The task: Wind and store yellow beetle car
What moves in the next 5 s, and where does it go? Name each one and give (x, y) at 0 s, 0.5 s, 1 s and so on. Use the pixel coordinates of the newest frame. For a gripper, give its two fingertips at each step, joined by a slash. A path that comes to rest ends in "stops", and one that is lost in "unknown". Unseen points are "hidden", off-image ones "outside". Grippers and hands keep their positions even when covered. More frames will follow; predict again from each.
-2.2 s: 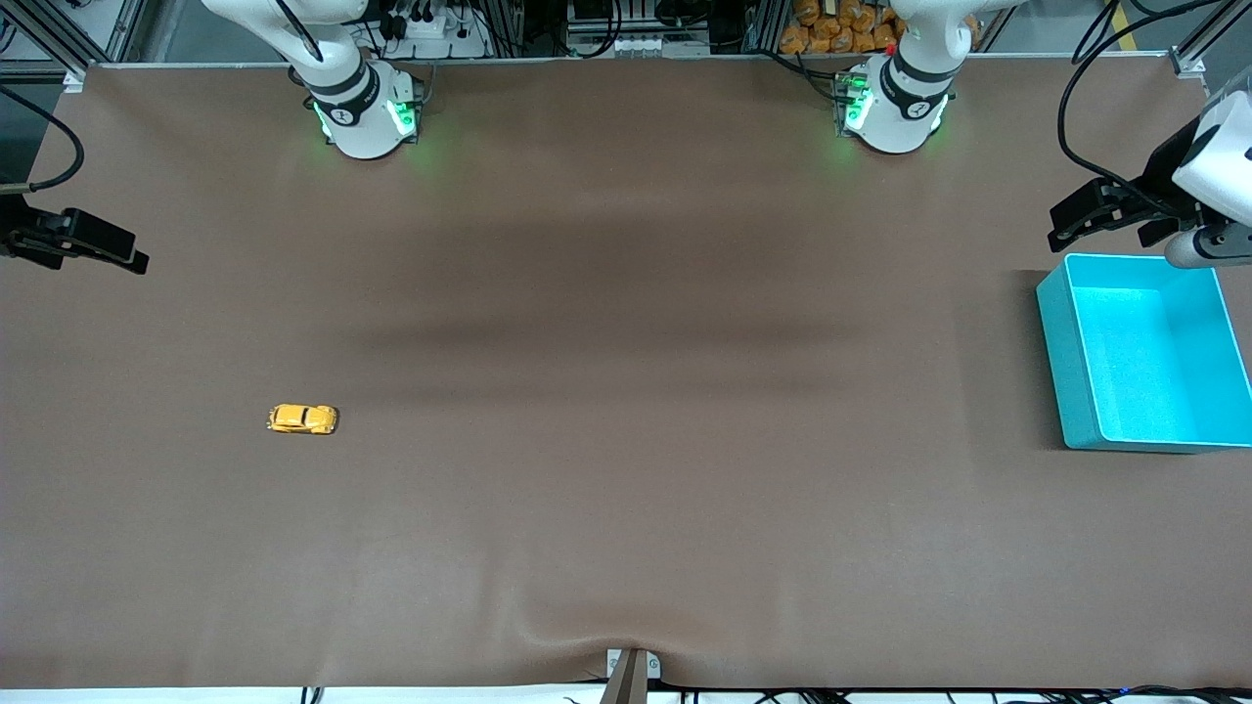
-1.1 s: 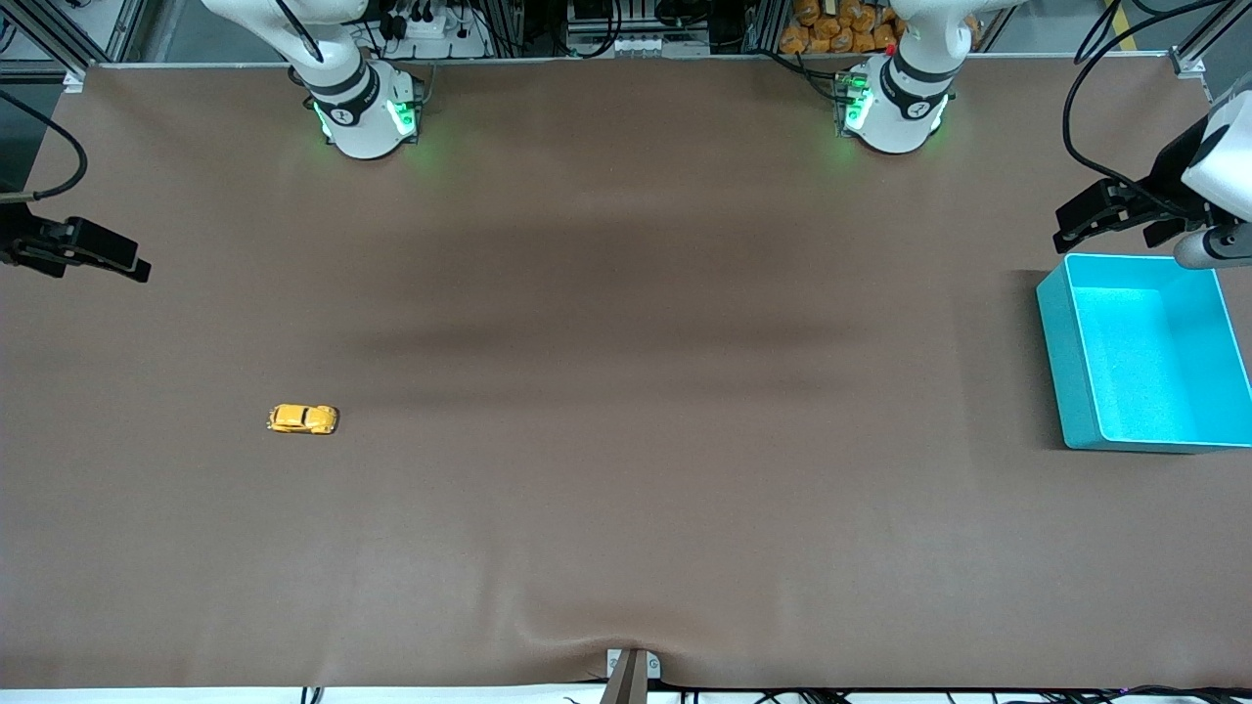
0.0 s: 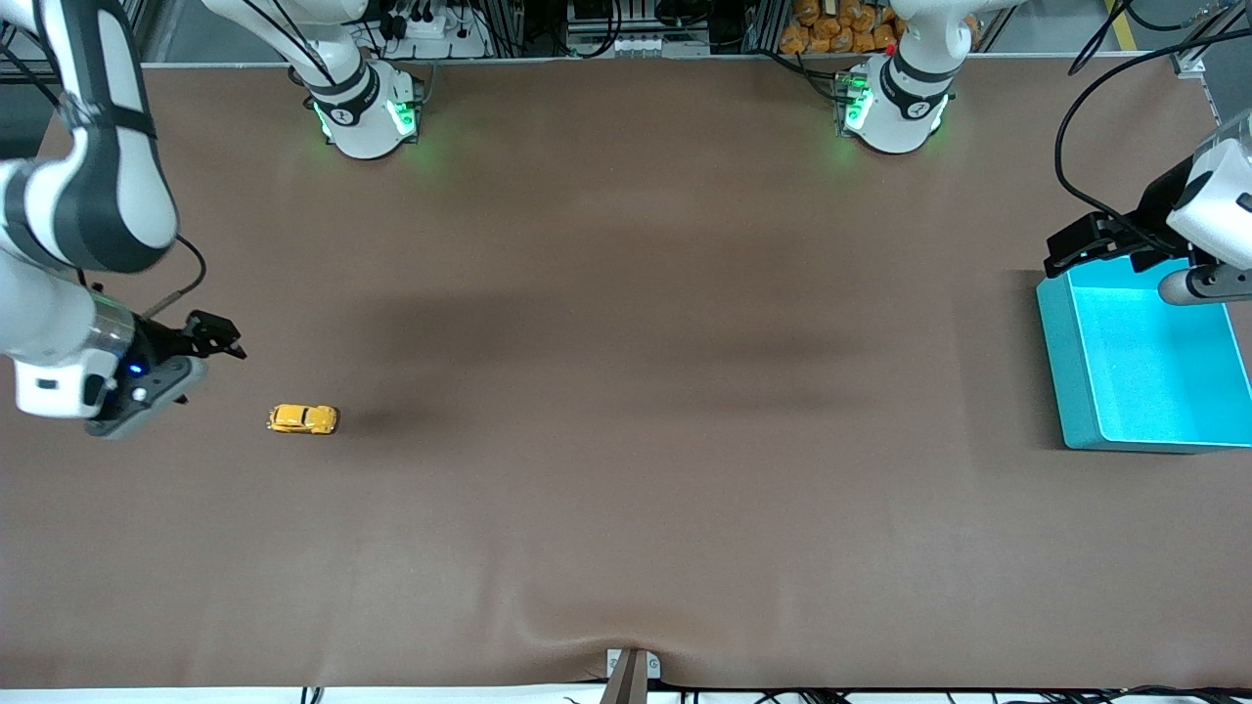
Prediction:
robot's right gripper: (184, 394)/(238, 353) (231, 432)/(264, 380) (258, 446)/(281, 395) (275, 450)/(295, 400) (286, 444)/(301, 395) (296, 432)/(305, 398) (299, 427)/(304, 403) (299, 429)/(303, 404) (298, 429)/(302, 405) (291, 429)/(295, 405) (280, 429)/(284, 405)

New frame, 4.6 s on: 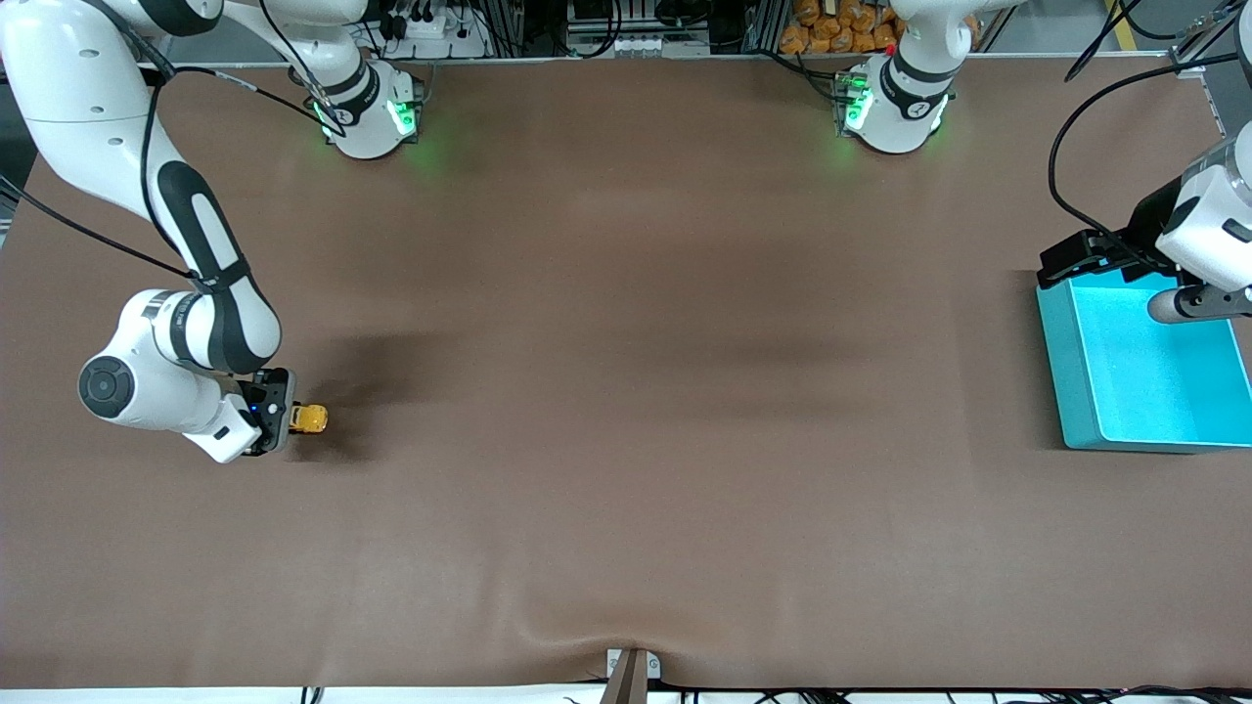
yellow beetle toy car: (293, 418) (282, 418) (269, 418) (252, 418) (238, 418) (224, 418) (212, 418) (209, 417) (266, 417) (405, 415) (661, 404)
robot's left gripper: (1044, 282)/(1120, 275) (1038, 287)/(1113, 281) (1034, 288)/(1109, 283) (1031, 289)/(1106, 284) (1027, 289)/(1102, 284) (1017, 287)/(1093, 284) (1007, 288)/(1082, 285) (994, 289)/(1069, 288) stops
robot's right gripper: (289, 429)/(293, 405) (278, 429)/(281, 405) (265, 429)/(269, 405) (248, 429)/(251, 405) (231, 430)/(235, 406) (218, 429)/(222, 406) (206, 429)/(210, 406) (207, 429)/(211, 404) (216, 435)/(223, 388) (212, 433)/(218, 384) (204, 440)/(214, 390)

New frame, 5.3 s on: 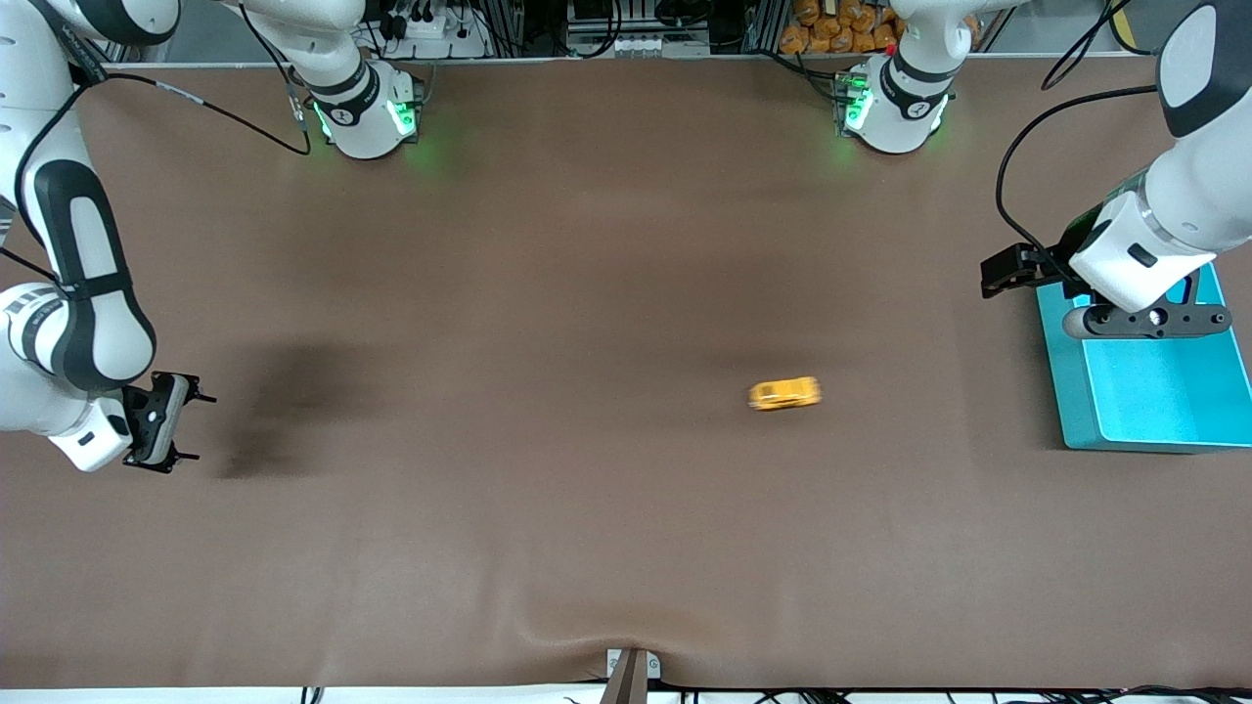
yellow beetle toy car: (785, 393) (923, 373) (986, 364) stops
robot's left gripper: (988, 291)/(1062, 291) (991, 292)/(1066, 291) (1011, 286)/(1086, 284) (1062, 242)/(1142, 234) (1067, 250)/(1131, 214) (1054, 311)/(1085, 257) (1014, 348)/(1026, 292) (987, 363)/(989, 312) (980, 372)/(977, 323) (983, 376)/(981, 327) (989, 382)/(986, 333)
robot's right gripper: (195, 454)/(211, 402) (181, 454)/(214, 404) (161, 445)/(210, 403) (114, 398)/(175, 374) (63, 305)/(140, 294) (53, 267)/(131, 261) (52, 247)/(129, 248) stops

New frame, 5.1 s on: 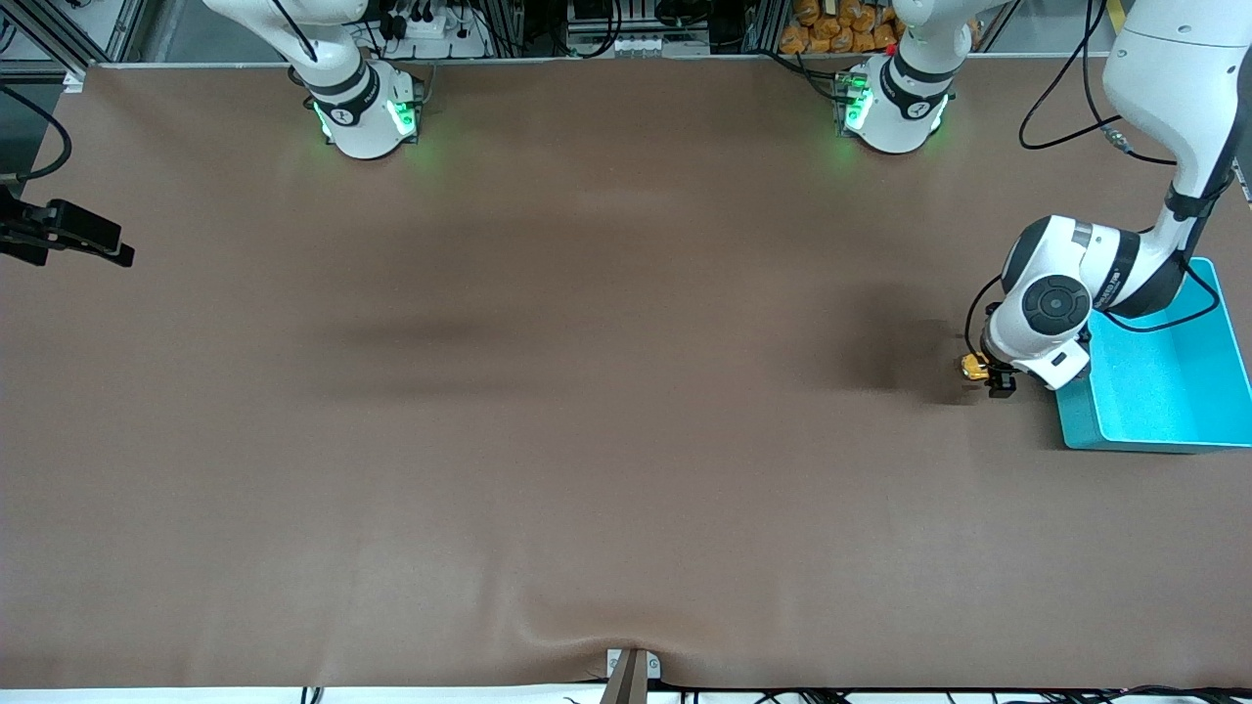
yellow beetle toy car: (992, 364) (993, 361) (991, 367) (1011, 367) (1084, 336) (1151, 325) (1164, 341) (1142, 364) (1124, 378) stops
robot's left gripper: (991, 381)/(988, 332) (998, 378)/(995, 329) (997, 375)/(996, 350) (999, 394)/(1000, 367) (1076, 351)/(1096, 326) (1160, 323)/(1187, 306) (1150, 346)/(1175, 339) (1138, 369)/(1165, 366) (1113, 379)/(1138, 377) (1105, 380)/(1139, 378) (1144, 365)/(1200, 359)

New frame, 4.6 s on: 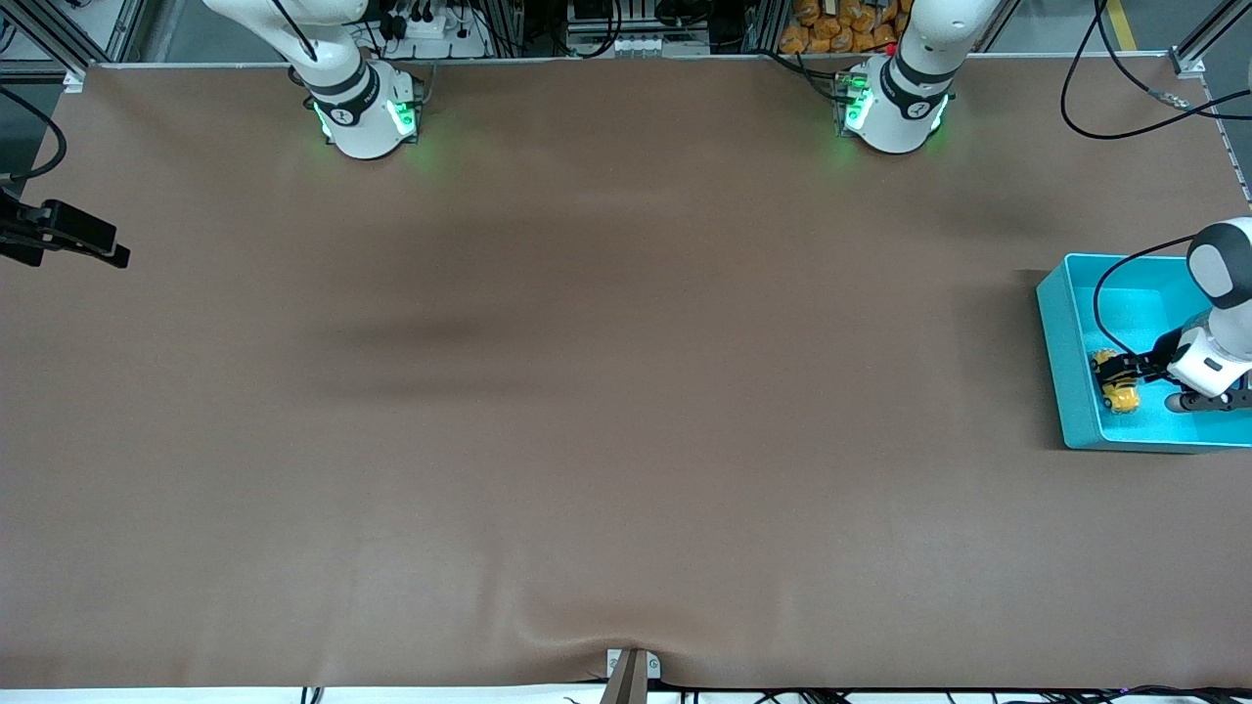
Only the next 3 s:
robot's left gripper: (1104, 380)/(1145, 377) (1156, 360)/(1214, 353) (1225, 335)/outside outside (1236, 291)/outside (1182, 265)/outside (1168, 248)/outside

